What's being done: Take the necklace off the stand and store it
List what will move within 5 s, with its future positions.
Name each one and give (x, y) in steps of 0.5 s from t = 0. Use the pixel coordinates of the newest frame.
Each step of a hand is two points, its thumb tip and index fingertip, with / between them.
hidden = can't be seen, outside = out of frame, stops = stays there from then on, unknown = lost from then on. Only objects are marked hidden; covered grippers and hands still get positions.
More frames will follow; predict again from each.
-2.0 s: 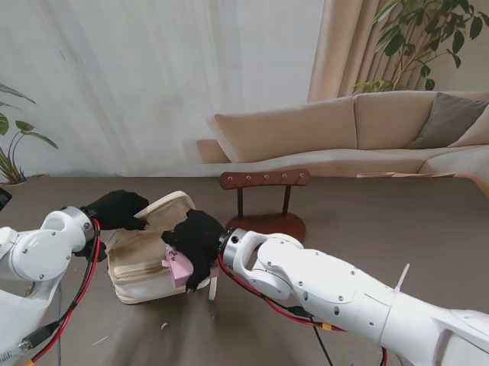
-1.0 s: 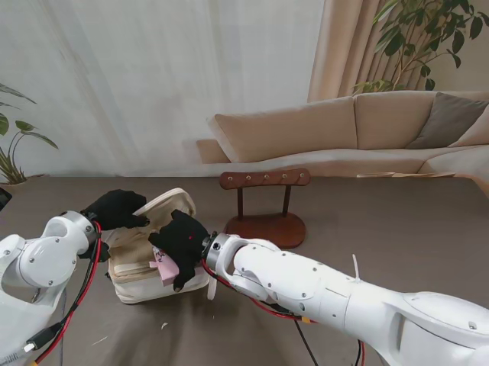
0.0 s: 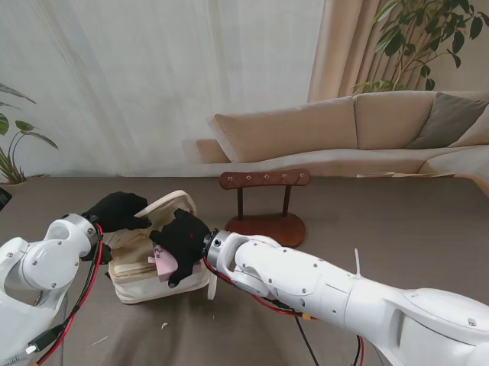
small pink box: (176, 261) (178, 261) (176, 254) (176, 254) (176, 253) (176, 252) stops
right hand: (171, 286)/(151, 235) (172, 286)/(155, 236) (168, 276)/(157, 226) (169, 275)/(156, 226) (169, 273)/(155, 226) (170, 271)/(153, 226) (168, 274)/(153, 228) (164, 274)/(152, 230) (163, 273)/(153, 232) stops

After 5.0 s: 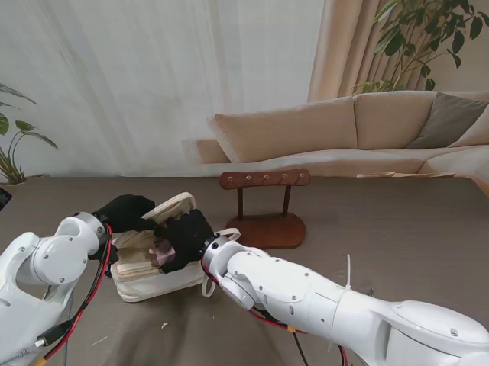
cream zippered pouch: (160, 252) (160, 252) (160, 254) (161, 255) (162, 257) (164, 263) (165, 267) (163, 267) stops
small pink box: (173, 250) (173, 250) (174, 252) (173, 252) (172, 254) (172, 256) (173, 261) (172, 265) hidden hidden hidden
left hand: (157, 225)/(155, 204) (157, 225)/(155, 204) (157, 228)/(156, 208) (159, 231)/(159, 211) (162, 233)/(162, 214) (164, 245)/(167, 226) (163, 258)/(169, 239) (163, 269)/(165, 250) (156, 264)/(154, 252) (138, 265)/(135, 253) (116, 274)/(118, 256)
right hand: (163, 270)/(155, 232) (154, 271)/(151, 234) (166, 269)/(159, 233) (170, 261)/(166, 231) (168, 269)/(166, 239) (172, 262)/(180, 238) (166, 259)/(171, 232) (167, 269)/(172, 245) (166, 276)/(170, 251) (168, 284)/(168, 255) (171, 285)/(170, 255)

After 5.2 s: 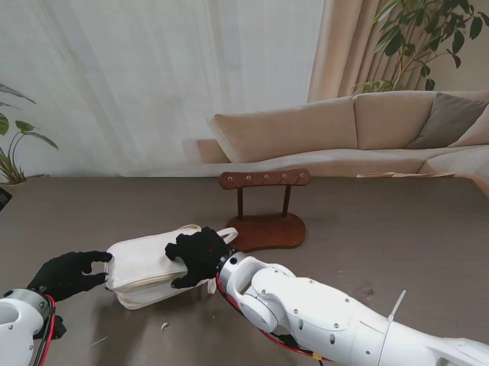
left hand: (107, 278)/(112, 257) (107, 285)/(114, 256) (100, 285)/(108, 257) (100, 285)/(104, 260) (107, 284)/(107, 260) (109, 285)/(108, 265) (110, 287)/(108, 270) (108, 286)/(107, 271) (107, 283)/(106, 269) (109, 286)/(108, 273) (111, 289)/(109, 277)

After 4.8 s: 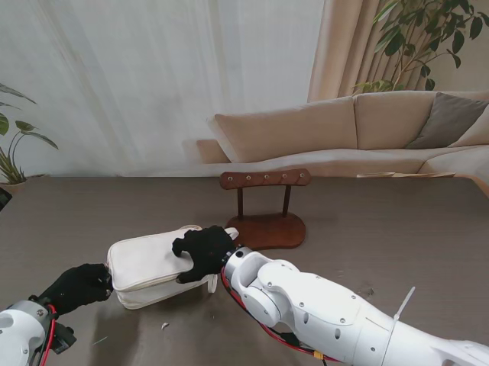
left hand: (111, 288)/(109, 276) (110, 289)/(108, 277) (104, 289)/(102, 277) (102, 289)/(101, 277) (98, 302)/(98, 289) (89, 308)/(90, 294) (91, 309)/(92, 295) (99, 313)/(100, 299) (101, 307)/(102, 294) (98, 306)/(98, 293) (95, 305)/(95, 292)
right hand: (178, 281)/(177, 253) (177, 281)/(175, 252) (173, 282)/(166, 246) (169, 295)/(156, 256) (173, 297)/(153, 259) (173, 296)/(152, 257) (170, 293)/(152, 255) (186, 295)/(168, 253) (195, 283)/(175, 236) (195, 280)/(174, 237) (195, 277)/(172, 239)

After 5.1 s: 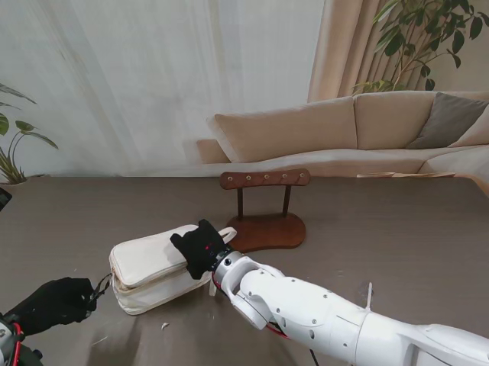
cream zippered pouch: (160, 269) (160, 270) (159, 269) (159, 269) (159, 269) (160, 269) (159, 271) (159, 273) (161, 275) (166, 278) (179, 277)
left hand: (95, 305)/(95, 292) (97, 297)/(98, 286) (98, 302)/(99, 290) (95, 310)/(96, 297) (101, 308)/(102, 296) (105, 308)/(106, 296) (106, 306)/(107, 295) (113, 303)/(114, 291) (124, 299)/(125, 287) (130, 293)/(132, 280) (147, 288)/(149, 274)
right hand: (195, 277)/(172, 239) (192, 285)/(170, 246) (175, 284)/(172, 257) (164, 254)/(164, 230) (174, 252)/(184, 223) (178, 253)/(197, 223) (181, 262)/(199, 230) (185, 268)/(201, 234) (189, 271)/(204, 238) (193, 277)/(208, 246) (203, 275)/(219, 246)

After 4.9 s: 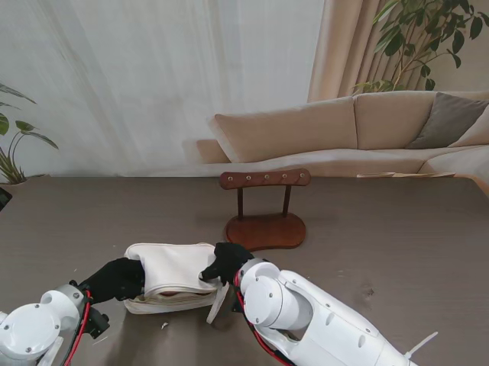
cream zippered pouch: (175, 278) (194, 273) (205, 269) stops
small pink box: (176, 285) (198, 280) (210, 276) (209, 276) hidden hidden hidden hidden hidden hidden hidden
left hand: (142, 289)/(144, 275) (167, 286)/(170, 271) (179, 286)/(182, 270) (168, 287)/(170, 274) (162, 290)/(164, 277) (152, 292)/(154, 278) (144, 291)/(145, 278) (139, 293)/(141, 280) (131, 300)/(132, 287) (145, 312)/(146, 298) (170, 317)/(173, 302)
right hand: (201, 277)/(217, 247) (215, 270)/(230, 242) (227, 264)/(239, 237) (235, 255)/(242, 230) (221, 244)/(226, 215) (193, 274)/(189, 251) (194, 280)/(190, 257) (195, 282)/(190, 257) (194, 293)/(186, 258) (194, 292)/(186, 257) (193, 288)/(186, 255)

